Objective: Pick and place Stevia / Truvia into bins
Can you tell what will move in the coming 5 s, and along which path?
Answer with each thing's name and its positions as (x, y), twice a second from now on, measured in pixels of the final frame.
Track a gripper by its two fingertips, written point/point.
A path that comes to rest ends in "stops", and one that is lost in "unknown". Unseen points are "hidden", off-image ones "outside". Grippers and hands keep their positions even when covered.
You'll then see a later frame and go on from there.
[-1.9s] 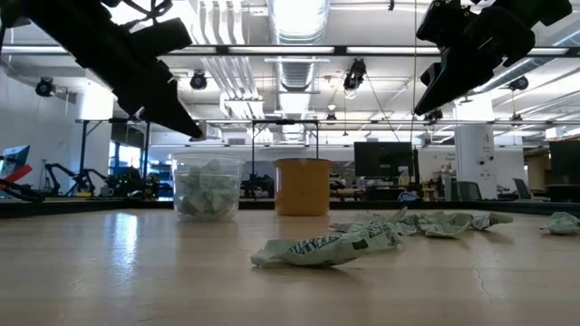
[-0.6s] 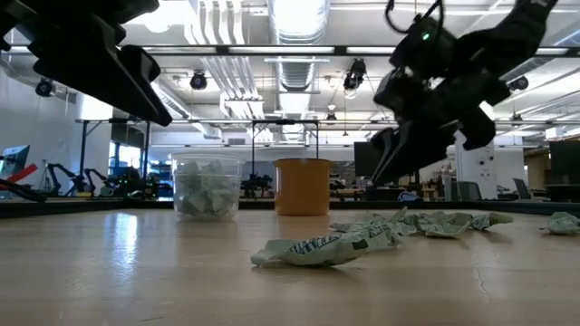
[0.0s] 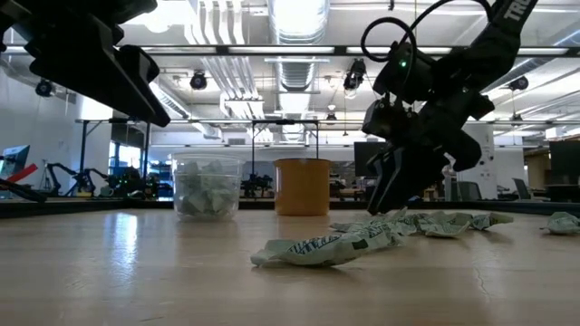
crumpled green sweetener packet: (374, 218) (377, 218) (379, 215) (370, 197) (345, 154) (314, 98) (280, 71) (227, 126) (214, 161) (211, 168) (211, 168)
robot's left gripper: (166, 123)/(153, 118) (165, 125)/(152, 121) (165, 125)/(152, 121) (165, 125)/(152, 121) (164, 127)/(151, 123) (161, 128)/(147, 125) (159, 128)/(144, 125) (158, 128)/(142, 125) (158, 128)/(143, 124) (170, 127)/(157, 124) (245, 118)/(223, 117)
robot's right gripper: (380, 212)/(372, 213) (389, 214)/(378, 215) (386, 221)/(377, 220) (382, 220)/(379, 220) (370, 185)/(369, 185) (317, 101)/(317, 101) (283, 74)/(283, 74) (230, 126)/(230, 126) (228, 132)/(228, 133) (296, 111)/(288, 115) (412, 104)/(399, 111)

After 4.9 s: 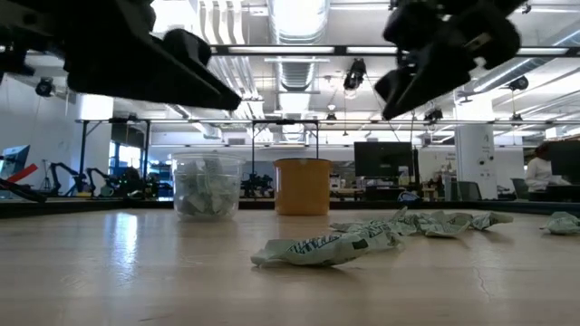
crumpled green sweetener packet: (309, 251) (309, 251) (309, 251) (316, 246) (293, 214) (249, 153) (196, 112) (191, 136) (201, 150) (206, 161) (207, 163)
robot's left gripper: (238, 109)/(221, 107) (286, 189)/(262, 194) (297, 234)/(273, 243) (291, 257)/(283, 261) (275, 195)/(274, 195) (237, 112)/(237, 112) (184, 95)/(184, 95) (180, 121)/(180, 121) (193, 136)/(193, 136) (193, 133)/(197, 140) (193, 104)/(197, 111)
robot's right gripper: (399, 110)/(387, 117) (419, 77)/(409, 84) (416, 79)/(408, 85) (415, 81)/(408, 85) (415, 81)/(409, 85) (415, 81)/(408, 85) (412, 77)/(405, 81) (407, 71)/(401, 75) (407, 71)/(401, 74) (407, 71)/(401, 74) (406, 100)/(400, 103)

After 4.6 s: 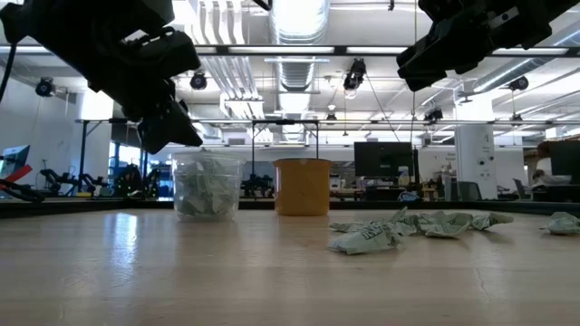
crumpled green sweetener packet: (450, 220) (450, 220) (450, 220) (450, 220) (444, 215) (437, 209) (417, 195) (339, 148) (272, 112) (247, 126) (223, 140)
robot's left gripper: (194, 131)/(199, 140) (190, 93)/(192, 98) (187, 69)/(185, 71) (188, 69)/(186, 72) (186, 74)/(184, 77) (186, 74)/(184, 77) (186, 74)/(184, 77) (186, 74)/(184, 78) (133, 112)/(106, 110) (123, 114)/(92, 111) (122, 113)/(91, 110)
robot's right gripper: (407, 71)/(401, 74) (410, 122)/(403, 125) (456, 183)/(444, 187) (448, 205)/(440, 205) (458, 214)/(451, 214) (453, 218)/(448, 217) (437, 198)/(437, 198) (345, 109)/(345, 109) (267, 124)/(267, 124) (224, 121)/(224, 121) (220, 141)/(220, 141)

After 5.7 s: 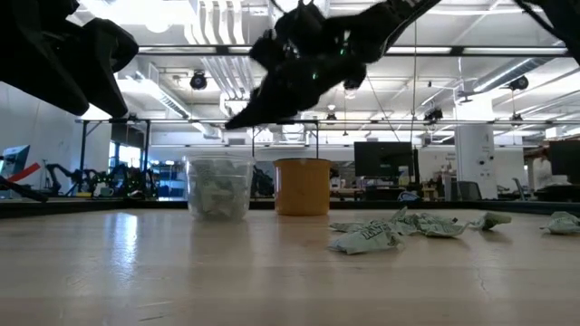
crumpled green sweetener packet: (365, 239) (365, 239) (365, 239) (365, 239) (363, 237) (358, 232) (340, 212) (273, 146) (218, 132) (219, 141) (223, 163)
robot's left gripper: (122, 114)/(91, 111) (189, 71)/(174, 69) (263, 127)/(251, 130) (341, 169)/(335, 179) (357, 213)/(362, 216) (344, 242)/(346, 247) (333, 241)/(333, 241) (258, 137)/(258, 137) (209, 140)/(209, 140) (213, 140)/(213, 141) (213, 141)/(214, 149)
robot's right gripper: (230, 124)/(227, 126) (348, 108)/(334, 116) (444, 138)/(437, 143) (483, 157)/(476, 161) (474, 144)/(468, 148) (473, 144)/(468, 148) (473, 145)/(468, 148) (469, 142)/(464, 146) (461, 140)/(456, 144) (456, 138)/(451, 142) (455, 138)/(450, 141)

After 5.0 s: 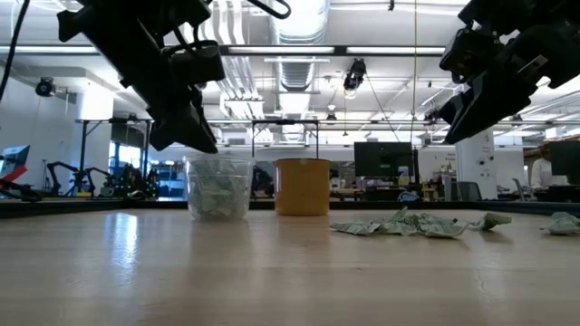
crumpled green sweetener packet: (563, 224) (563, 224) (562, 224) (557, 224) (550, 224) (544, 224) (533, 213) (472, 164) (388, 142) (303, 120) (235, 108)
robot's left gripper: (213, 141)/(214, 149) (212, 102)/(212, 106) (202, 71)/(196, 70) (202, 70)/(196, 68) (200, 77)/(194, 76) (200, 78)/(194, 78) (200, 79)/(193, 78) (200, 79)/(193, 79) (196, 85)/(189, 85) (178, 73)/(166, 74) (163, 50)/(147, 47)
robot's right gripper: (455, 138)/(450, 141) (484, 139)/(476, 143) (562, 172)/(550, 177) outside/(573, 230) (549, 208)/(538, 207) (556, 232)/(545, 229) (541, 223)/(541, 223) (456, 152)/(456, 152) (337, 72)/(337, 72) (294, 70)/(294, 70) (229, 115)/(229, 115)

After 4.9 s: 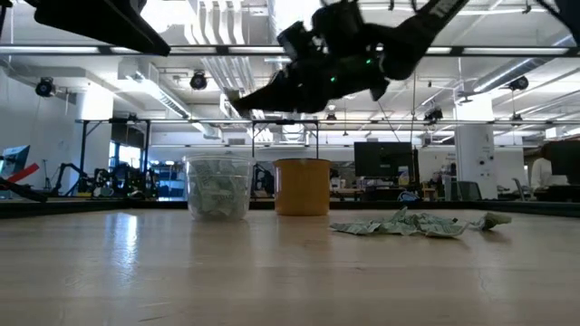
crumpled green sweetener packet: (236, 102) (233, 130) (228, 165) (228, 166) (228, 166) (228, 166) (228, 166) (228, 166) hidden (228, 166) (228, 166)
crumpled green sweetener packet: (355, 228) (355, 228) (355, 228) (355, 228) (355, 228) (355, 228) (355, 228) (355, 228) (355, 226) (346, 199) (282, 145)
robot's left gripper: (167, 52)/(153, 49) (153, 33)/(136, 29) (152, 30)/(136, 26) (154, 48)/(138, 46) (230, 53)/(213, 53) (312, 141)/(307, 151) (346, 185)/(346, 193) (339, 219)/(338, 227) (336, 226)/(335, 229) (327, 220)/(327, 220) (278, 141)/(278, 141)
robot's right gripper: (237, 103)/(237, 103) (227, 136)/(227, 136) (234, 146)/(233, 146) (282, 98)/(273, 102) (398, 120)/(388, 127) (432, 120)/(428, 124) (435, 107)/(431, 110) stops

